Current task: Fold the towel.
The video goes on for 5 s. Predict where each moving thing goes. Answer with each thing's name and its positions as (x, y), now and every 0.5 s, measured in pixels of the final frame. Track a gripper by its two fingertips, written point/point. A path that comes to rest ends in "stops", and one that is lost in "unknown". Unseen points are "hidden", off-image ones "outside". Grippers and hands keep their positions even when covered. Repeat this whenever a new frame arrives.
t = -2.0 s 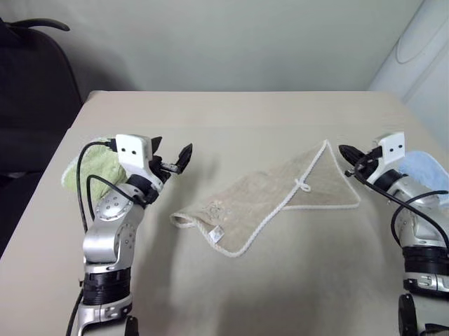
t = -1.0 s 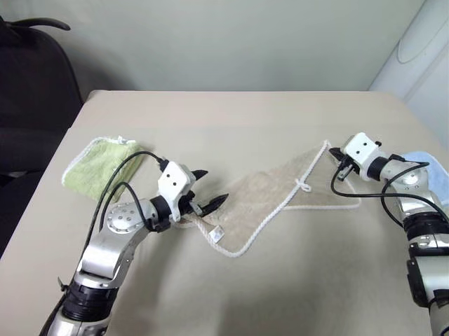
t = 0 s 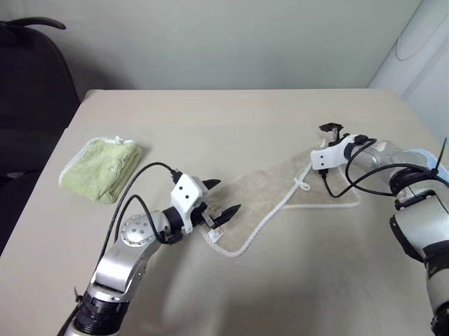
left gripper: (221, 181)/(241, 204) (219, 181)/(240, 203) (218, 181)/(239, 203) (216, 193)/(229, 223) (235, 220)/(236, 257) (241, 233)/(239, 264) (242, 240)/(241, 259) (243, 247)/(243, 253) (241, 233)/(239, 257) (240, 230)/(238, 262) (241, 230)/(237, 264)
right gripper: (318, 154)/(319, 127) (314, 155)/(316, 131) (317, 148)/(317, 144) (328, 152)/(328, 148) (327, 157)/(327, 154) (330, 160)/(330, 157) (335, 160)/(335, 157) stops

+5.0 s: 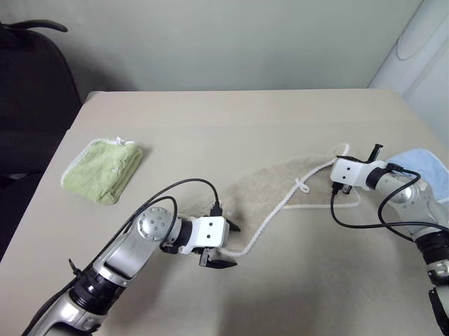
beige towel with white trim: (277, 195) (280, 196) (282, 174) (287, 121) (285, 119) (276, 185) (266, 197) (258, 188) stops
left gripper: (241, 230)/(237, 264) (244, 248)/(243, 255) (236, 199)/(237, 203) (215, 85)/(216, 88) (197, 78)/(199, 80) (194, 185)/(195, 187) (189, 206)/(191, 208) (178, 183)/(179, 185) (177, 184)/(179, 186) (177, 178)/(178, 181) (180, 176)/(182, 178)
right gripper: (337, 159)/(337, 156) (332, 161)/(332, 158) (346, 145)/(346, 142) (381, 103)/(382, 100) (396, 122)/(396, 118) (380, 193)/(380, 188) (357, 177)/(357, 172) (334, 156)/(337, 149) (342, 165)/(353, 148) (345, 186)/(361, 164) (328, 187)/(343, 172)

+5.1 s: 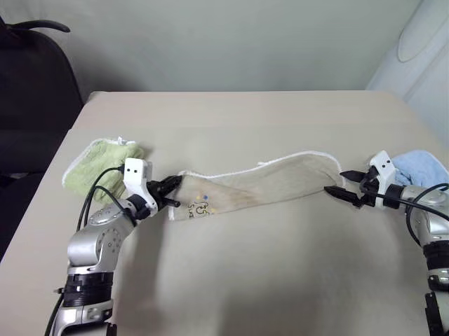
beige towel with white trim: (258, 186) (257, 187) (256, 187) (256, 187) (256, 188) (259, 189) (263, 190) (263, 186) (252, 186) (245, 191) (244, 192)
left gripper: (181, 176)/(182, 178) (176, 181)/(177, 183) (168, 178)/(176, 181) (160, 174)/(176, 177) (169, 179)/(187, 185) (198, 198)/(214, 210) (193, 197)/(209, 209) (174, 179)/(192, 184) (175, 172)/(193, 176) (178, 177)/(196, 180) (173, 192)/(191, 193)
right gripper: (324, 188)/(340, 174) (337, 181)/(349, 171) (330, 181)/(339, 175) (320, 183)/(324, 180) (315, 172)/(318, 170) (318, 161)/(322, 159) (326, 169)/(329, 166) (330, 161)/(333, 159) (289, 171)/(290, 169) (269, 188)/(270, 185) (279, 170)/(281, 167)

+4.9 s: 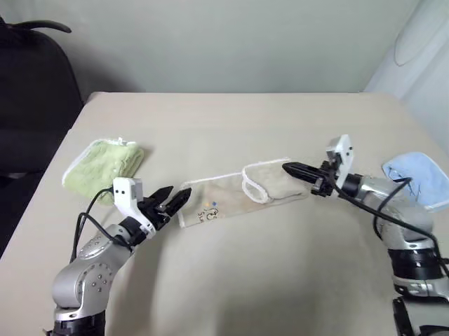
beige towel with white trim: (244, 192) (241, 192) (245, 191) (250, 192) (248, 187) (243, 178) (257, 176) (258, 185) stops
left gripper: (173, 186)/(192, 188) (170, 216)/(190, 211) (194, 207)/(197, 208) (201, 201)/(203, 203) (200, 186)/(202, 188) (199, 160)/(201, 162) (267, 160)/(267, 163) (268, 181)/(273, 185) (248, 165)/(259, 170) (237, 180)/(238, 183) (216, 161)/(218, 163)
right gripper: (282, 167)/(284, 164) (265, 183)/(267, 181) (261, 165)/(262, 162) (272, 153)/(273, 151) (275, 151)/(277, 149) (277, 150)/(278, 148) (293, 141)/(295, 139) (308, 141)/(310, 139) (299, 152)/(301, 149) (272, 194)/(274, 191) (285, 177)/(288, 174)

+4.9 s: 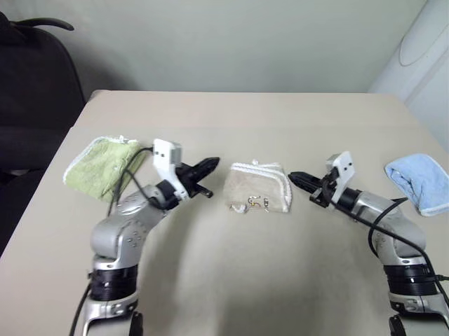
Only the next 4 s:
beige towel with white trim: (257, 188) (256, 187) (256, 187) (256, 188) (306, 167) (417, 167) stops
left gripper: (218, 158)/(220, 160) (209, 175)/(211, 177) (200, 192)/(202, 195) (200, 197)/(202, 199) (208, 193)/(209, 195) (216, 193)/(217, 195) (215, 194)/(216, 196) (212, 180)/(213, 181) (210, 176)/(213, 177)
right gripper: (288, 176)/(290, 173) (275, 182)/(276, 179) (263, 189)/(262, 184) (266, 187)/(265, 184) (317, 166)/(317, 163) (429, 179)/(430, 174) (413, 178)/(418, 169) (355, 164)/(375, 156) (303, 170)/(326, 162)

